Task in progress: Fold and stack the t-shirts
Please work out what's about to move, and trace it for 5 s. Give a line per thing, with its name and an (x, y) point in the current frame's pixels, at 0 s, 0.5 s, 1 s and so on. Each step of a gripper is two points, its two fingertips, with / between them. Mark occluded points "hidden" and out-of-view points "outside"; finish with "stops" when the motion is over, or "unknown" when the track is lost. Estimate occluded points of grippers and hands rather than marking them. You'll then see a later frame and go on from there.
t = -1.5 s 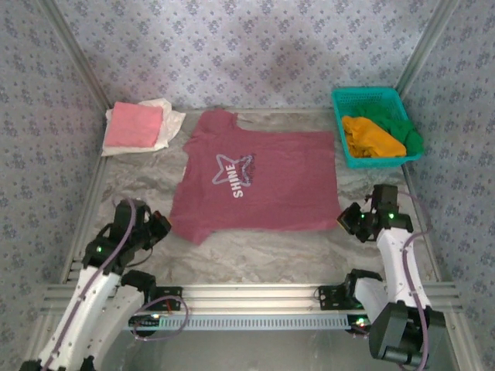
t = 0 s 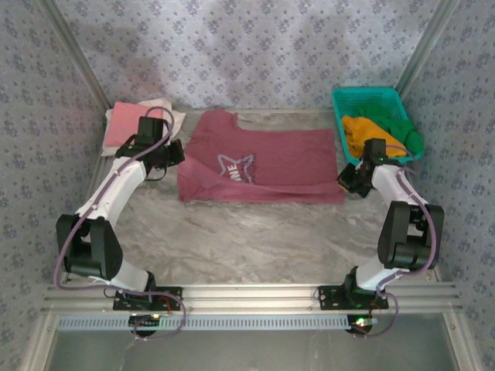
dusty red t-shirt with star print: (251, 163) (251, 163) (251, 162) (251, 162) (253, 166) (255, 172) (256, 176) stops
robot's left gripper: (180, 155)/(180, 155) (175, 141)/(184, 138) (174, 149)/(186, 146) (195, 184)/(203, 182) (195, 200)/(203, 197) (188, 191)/(199, 186) (194, 194)/(206, 189) (204, 186)/(205, 186) (200, 187)/(207, 184) (201, 198)/(207, 195) (208, 184)/(208, 184)
robot's right gripper: (342, 185)/(342, 185) (338, 160)/(343, 165) (330, 163)/(334, 166) (318, 190)/(318, 190) (318, 201)/(318, 201) (317, 206)/(317, 206) stops

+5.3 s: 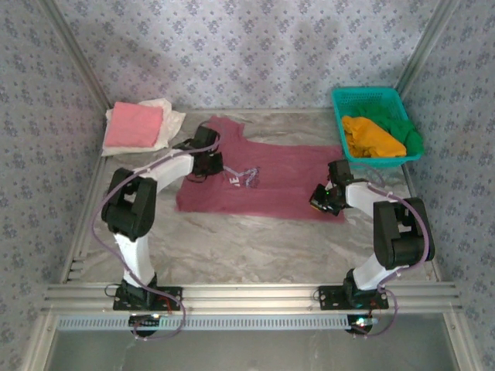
robot's left gripper: (216, 169)/(216, 169) (218, 162)/(230, 161) (204, 162)/(220, 162) (217, 167)/(229, 168) (223, 167)/(223, 167) (245, 160)/(245, 160) (219, 167)/(227, 169) (175, 164)/(190, 162) (155, 180)/(170, 173) (157, 182)/(172, 175) (158, 182)/(173, 176)
robot's right gripper: (313, 205)/(314, 205) (313, 205)/(313, 205) (304, 195)/(304, 196) (306, 200)/(307, 200) (307, 200)/(308, 200) (307, 200)/(307, 200) (306, 200)/(307, 200) (275, 177)/(282, 179) (230, 161)/(239, 164) (217, 165)/(222, 167) (225, 168)/(233, 170)

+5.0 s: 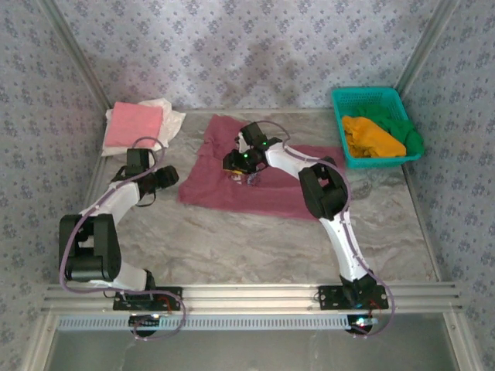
robot's left gripper: (158, 183)/(173, 176) (159, 185)/(174, 178) (159, 185)/(174, 178) (159, 185)/(174, 178) (159, 186)/(174, 179) (159, 186)/(175, 179) (159, 186)/(174, 179) (165, 172)/(181, 165) (189, 154)/(204, 151) (202, 149)/(202, 149) (191, 144)/(191, 144)
robot's right gripper: (225, 168)/(233, 170) (227, 169)/(236, 173) (217, 168)/(225, 171) (223, 173)/(225, 173) (222, 168)/(223, 168) (223, 165)/(223, 165) (230, 164)/(231, 164) (235, 173)/(236, 173) (236, 169)/(237, 169) (235, 167)/(235, 167) (235, 160)/(236, 160)

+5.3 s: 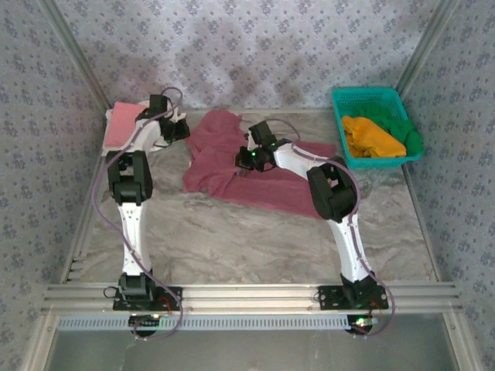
dusty red t-shirt with star print: (251, 169) (251, 169) (251, 169) (251, 169) (251, 165) (251, 176) (251, 187) stops
robot's left gripper: (187, 135)/(188, 134) (165, 157)/(180, 150) (184, 188)/(196, 183) (193, 181)/(198, 179) (181, 184)/(181, 184) (178, 219)/(185, 215) (180, 178)/(195, 174) (188, 188)/(202, 186) (193, 184)/(200, 183) (197, 183)/(197, 183) (194, 177)/(194, 177)
robot's right gripper: (237, 164)/(237, 164) (244, 165)/(253, 168) (284, 190)/(293, 194) (292, 190)/(299, 193) (302, 192)/(307, 196) (306, 205)/(312, 211) (276, 181)/(285, 185) (230, 186)/(239, 190) (218, 188)/(228, 192) (223, 189)/(224, 189) (226, 180)/(226, 180)

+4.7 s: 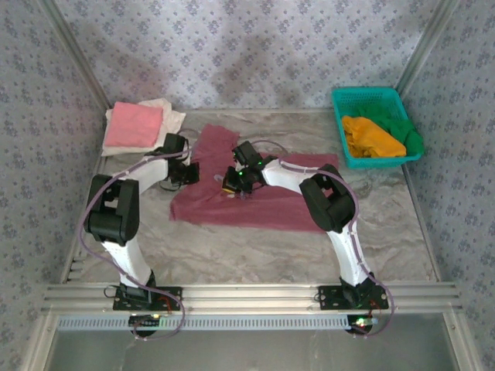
dusty red t-shirt with star print: (251, 186) (250, 185) (251, 185) (251, 185) (251, 185) (253, 189) (257, 194) stops
robot's left gripper: (196, 179)/(196, 179) (194, 178)/(194, 178) (184, 181)/(195, 179) (181, 180)/(195, 177) (175, 211)/(191, 206) (180, 214)/(180, 214) (168, 218)/(186, 209) (170, 197)/(185, 190) (172, 204)/(187, 198) (173, 203)/(187, 197) (180, 201)/(196, 197)
robot's right gripper: (225, 188)/(225, 188) (224, 173)/(225, 173) (227, 168)/(227, 168) (236, 176)/(245, 178) (254, 194)/(261, 195) (282, 214)/(282, 214) (284, 211)/(290, 213) (219, 175)/(229, 174) (225, 192)/(235, 189) (228, 200)/(229, 199) (232, 226)/(232, 226)

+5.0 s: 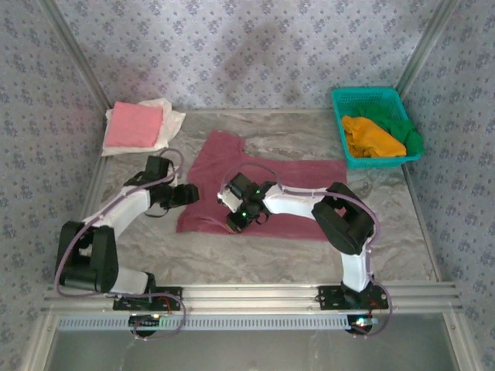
robot's left gripper: (181, 201)/(196, 197) (210, 185)/(225, 188) (219, 197)/(229, 202) (223, 196)/(223, 196) (223, 185)/(223, 185) (223, 167)/(223, 167) (214, 162)/(214, 162) (212, 161)/(212, 161) (210, 166)/(210, 166) stops
robot's right gripper: (231, 226)/(232, 225) (242, 206)/(248, 202) (255, 193)/(261, 190) (259, 190)/(265, 187) (260, 189)/(266, 187) (262, 188)/(269, 187) (263, 188)/(270, 186) (264, 187)/(271, 185) (253, 183)/(261, 184) (236, 187)/(243, 192) (236, 182)/(238, 184)

